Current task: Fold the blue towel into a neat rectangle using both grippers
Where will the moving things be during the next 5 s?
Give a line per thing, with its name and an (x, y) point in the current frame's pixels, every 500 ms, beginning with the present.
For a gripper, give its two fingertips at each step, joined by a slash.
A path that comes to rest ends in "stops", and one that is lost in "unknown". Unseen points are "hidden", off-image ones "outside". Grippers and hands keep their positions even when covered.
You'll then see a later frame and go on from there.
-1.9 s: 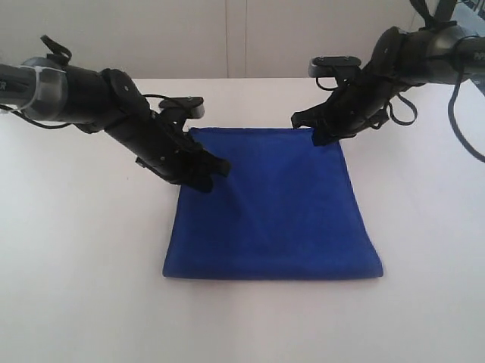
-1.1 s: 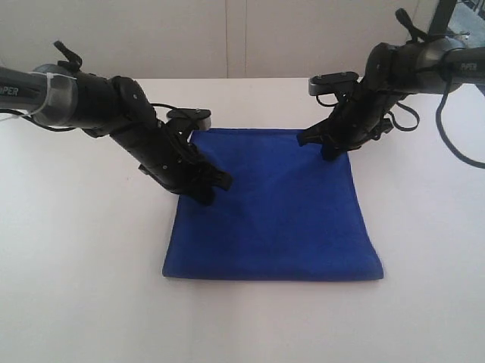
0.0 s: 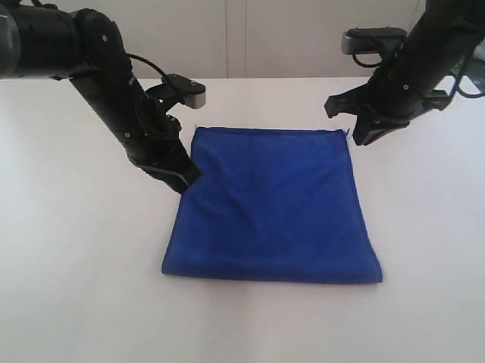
robot's left gripper: (185, 184)/(187, 185) (196, 232)/(198, 234) (181, 267)/(183, 268) (188, 274)/(190, 275) (198, 276)/(200, 277) (199, 263)/(201, 264) (197, 267)/(199, 268) stops
robot's right gripper: (355, 139)/(359, 139) (376, 195)/(380, 195) (374, 208)/(378, 208) (373, 207)/(377, 207) (348, 219)/(351, 219) (334, 243)/(338, 242) (292, 244)/(296, 243) (293, 259)/(297, 259) (311, 263)/(315, 263) (323, 259)/(326, 259) (347, 263)/(350, 262)

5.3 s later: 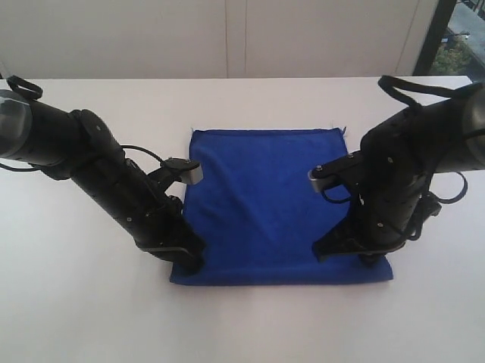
robot's left gripper: (197, 270)/(199, 271) (198, 270)/(200, 271) (189, 262)/(191, 263) (182, 273)/(184, 273) (180, 271)/(182, 272) (192, 222)/(194, 223) (184, 221)/(186, 222) (165, 218)/(167, 219) (165, 253)/(165, 256) (168, 256)/(173, 280) (174, 271)/(177, 296)
robot's right gripper: (364, 260)/(367, 258) (376, 254)/(379, 252) (384, 202)/(388, 200) (382, 200)/(386, 199) (376, 195)/(380, 193) (346, 215)/(350, 214) (327, 260)/(330, 259) (340, 233)/(343, 232) (383, 263)/(385, 259) (379, 299)/(381, 272) (371, 292)/(372, 265)

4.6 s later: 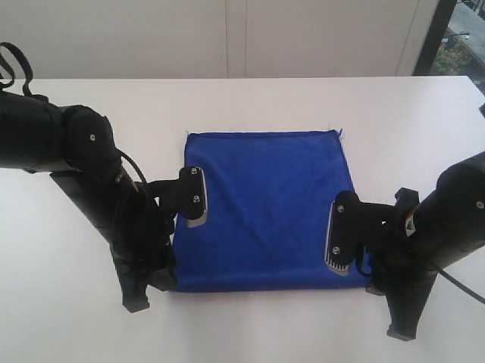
blue towel: (271, 214) (270, 215) (269, 221) (269, 218) (271, 205) (269, 196) (267, 191) (265, 186) stops
robot's left gripper: (169, 262)/(173, 287) (174, 273)/(177, 298) (176, 283)/(177, 290) (160, 307)/(161, 311) (175, 190)/(177, 193) (188, 138)/(191, 140) (184, 130)/(187, 132) (179, 118)/(195, 131) (170, 132)/(186, 142) (159, 164)/(162, 164) (145, 191)/(147, 190)
robot's right gripper: (375, 296)/(377, 269) (369, 293)/(371, 266) (367, 298)/(368, 284) (387, 300)/(387, 299) (370, 204)/(371, 203) (349, 151)/(350, 150) (341, 143)/(342, 142) (329, 145)/(339, 129) (332, 138)/(345, 128) (372, 163)/(373, 163) (362, 198)/(362, 198)

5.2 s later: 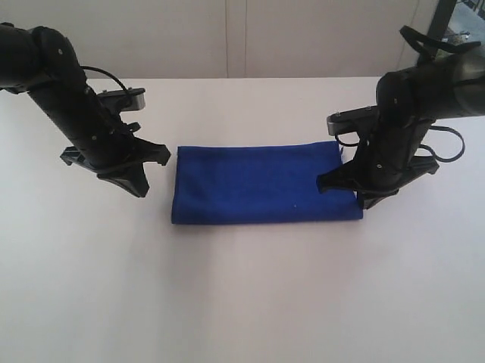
robot's left gripper: (144, 192)/(147, 192) (144, 193)/(146, 193) (144, 193)/(146, 193) (144, 193)/(146, 193) (144, 193)/(146, 193) (144, 193)/(146, 193) (144, 193)/(146, 193) (144, 193)/(146, 193) (110, 182)/(112, 182) (65, 180)/(68, 180) (12, 197)/(15, 196)
robot's right gripper: (362, 205)/(362, 205) (363, 206)/(363, 206) (355, 211)/(356, 211) (368, 204)/(368, 204) (352, 191)/(352, 191) (324, 203)/(324, 203) (340, 206)/(341, 206) (356, 208)/(356, 208) (397, 187)/(397, 187) (462, 174)/(462, 174) outside

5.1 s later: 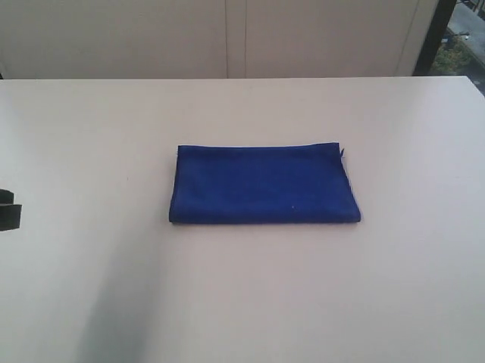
robot's left gripper: (3, 199)/(7, 198) outside outside outside outside outside outside outside outside outside outside

